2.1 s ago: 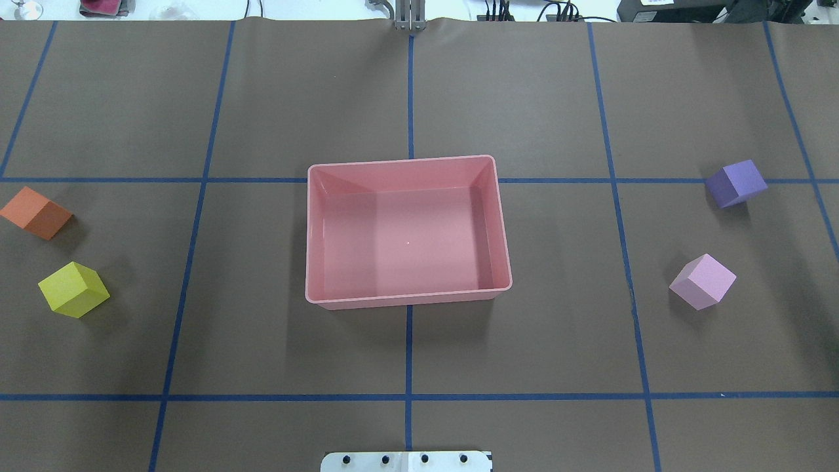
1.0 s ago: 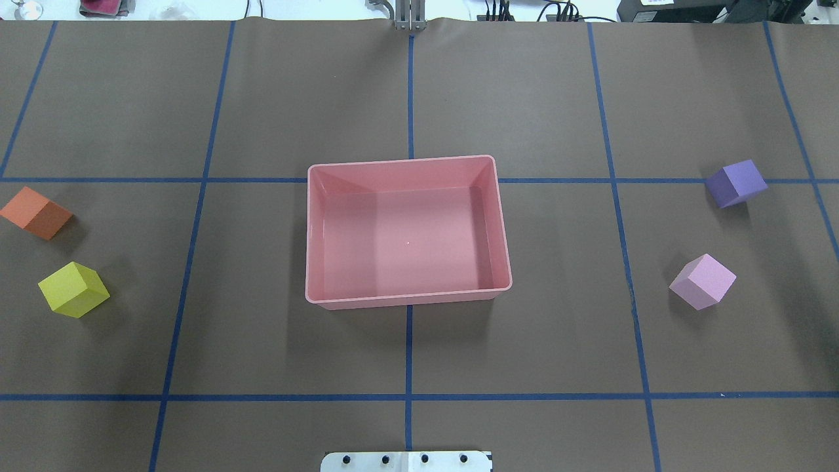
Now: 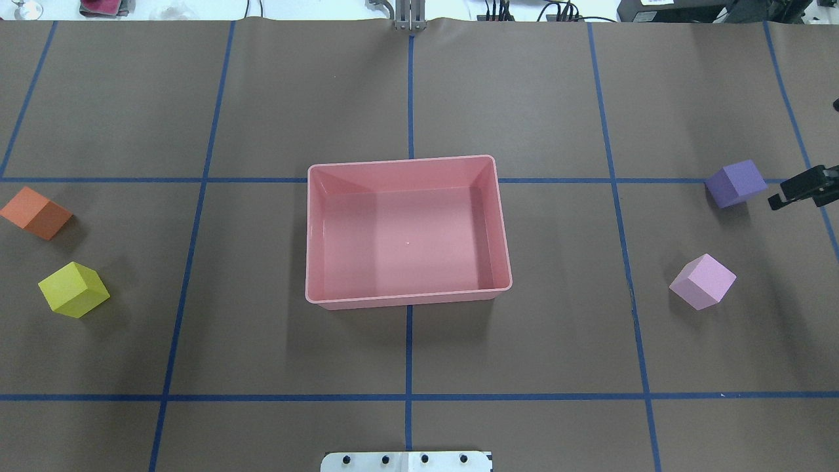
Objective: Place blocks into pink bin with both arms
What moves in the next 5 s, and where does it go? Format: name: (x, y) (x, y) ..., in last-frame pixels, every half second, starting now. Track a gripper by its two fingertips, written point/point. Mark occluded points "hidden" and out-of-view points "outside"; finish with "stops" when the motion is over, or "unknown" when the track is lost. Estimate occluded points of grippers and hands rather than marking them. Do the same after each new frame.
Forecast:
light pink block: (703, 282) (703, 282) (703, 282) (703, 282) (703, 282) (703, 282) (693, 277) (667, 264) (567, 215) (479, 230) (442, 257)
robot's left gripper: outside outside outside outside outside outside outside (7, 226)/(48, 243) (42, 236)/(68, 267) (51, 246)/(72, 282) (62, 257)/(81, 294)
robot's right gripper: (774, 205)/(815, 202) (733, 243)/(772, 229) (699, 276)/(733, 253) (702, 286)/(727, 255) (702, 289)/(725, 257) (698, 294)/(721, 262) (699, 292)/(715, 269) (666, 270)/(687, 253) (554, 207)/(587, 205) (452, 226)/(483, 231) (426, 251)/(457, 256)

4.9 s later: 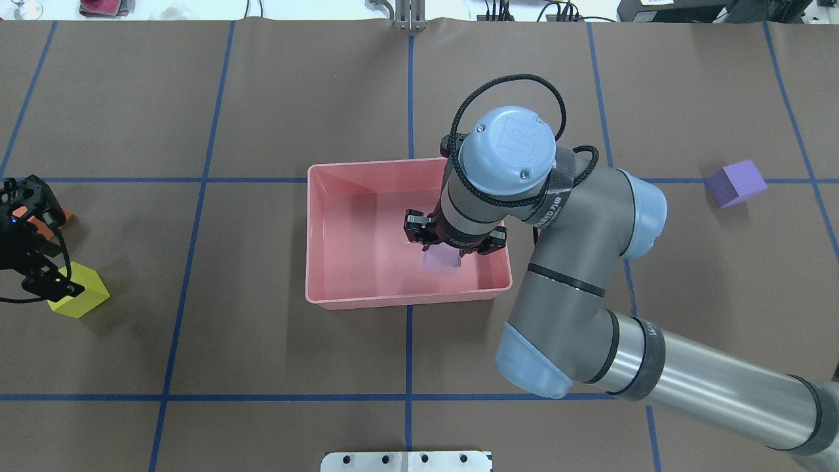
light pink block: (443, 253) (437, 268) (434, 274) stops
yellow block: (73, 290) (73, 290) (84, 284) (117, 265) (149, 246) (198, 211) (262, 182) (286, 181) (288, 182) (296, 196) (331, 229)
purple block: (735, 184) (735, 184) (735, 184) (735, 184) (735, 184) (735, 184) (735, 183) (732, 182) (729, 180) (718, 172) (662, 128)
robot's left gripper: (59, 254)/(79, 291) (63, 267)/(82, 305) (63, 274)/(82, 311) (72, 282)/(86, 309) (119, 259)/(135, 280) (187, 213)/(214, 227) (253, 186)/(284, 196) (273, 184)/(305, 193) (274, 186)/(306, 195) (283, 200)/(314, 209) (316, 231)/(347, 241)
robot's right gripper: (428, 247)/(458, 252) (422, 262)/(452, 266) (416, 254)/(469, 262) (535, 186)/(588, 194) (690, 170)/(741, 166) (740, 179)/(787, 169) (731, 184)/(774, 173) (717, 182)/(759, 171) (714, 186)/(747, 176) (706, 176)/(734, 167) (648, 130)/(678, 127)

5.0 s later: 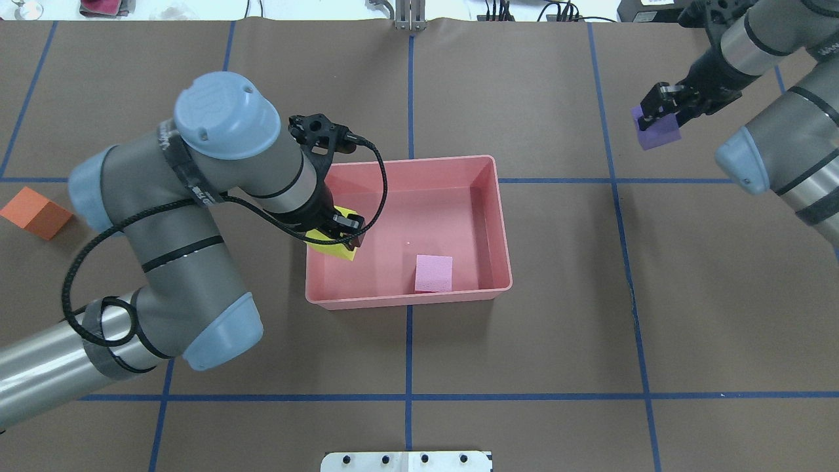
yellow block: (334, 232) (359, 255) (372, 261) stops
purple block: (657, 125) (556, 143) (480, 181) (450, 212) (448, 233) (463, 233) stops
orange block: (35, 212) (35, 212) (35, 212) (35, 212) (35, 212) (35, 212) (35, 212) (35, 212) (35, 212) (36, 212) (56, 210)
robot's left gripper: (319, 234)/(350, 244) (342, 254)/(372, 265) (332, 226)/(381, 242) (254, 156)/(304, 169) (74, 103)/(116, 128) (14, 121)/(46, 151) outside/(20, 189) outside/(33, 196) (17, 191)/(52, 210) (17, 205)/(51, 224) (44, 213)/(66, 224)
robot's right gripper: (640, 128)/(671, 126) (529, 139)/(562, 145) (456, 177)/(489, 184) (432, 211)/(465, 216) (422, 212)/(471, 219) (482, 154)/(533, 167) (587, 136)/(637, 145) (603, 143)/(652, 151) (605, 145)/(654, 153) (609, 150)/(658, 158) (621, 159)/(670, 166)

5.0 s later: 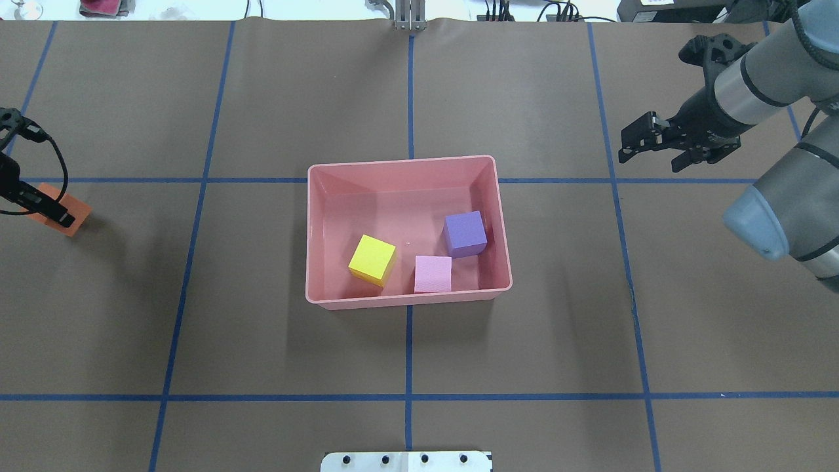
orange block: (58, 210) (173, 162) (342, 190) (398, 197) (404, 203) (407, 207) stops
robot's left gripper: (49, 210)/(72, 221) (169, 164)/(198, 164) (332, 194)/(365, 190) (388, 202)/(421, 200) (391, 206)/(422, 205) (383, 206)/(427, 204) (345, 178)/(396, 175) (110, 152)/(159, 161) outside outside outside
robot's right gripper: (622, 160)/(671, 167) (658, 168)/(707, 171) (675, 175)/(724, 176) (676, 175)/(725, 176) (676, 175)/(725, 176) (676, 175)/(725, 176) (701, 158)/(750, 158) (797, 137)/outside outside stops

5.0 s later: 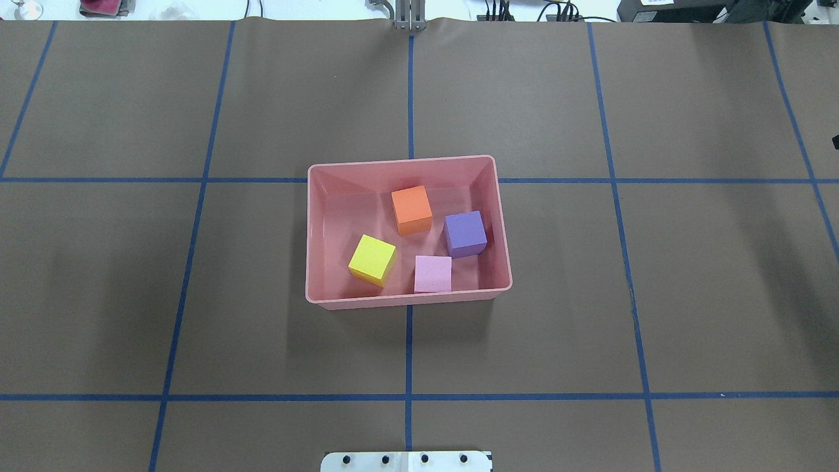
robot's right gripper: (838, 144)/outside outside outside outside outside stops

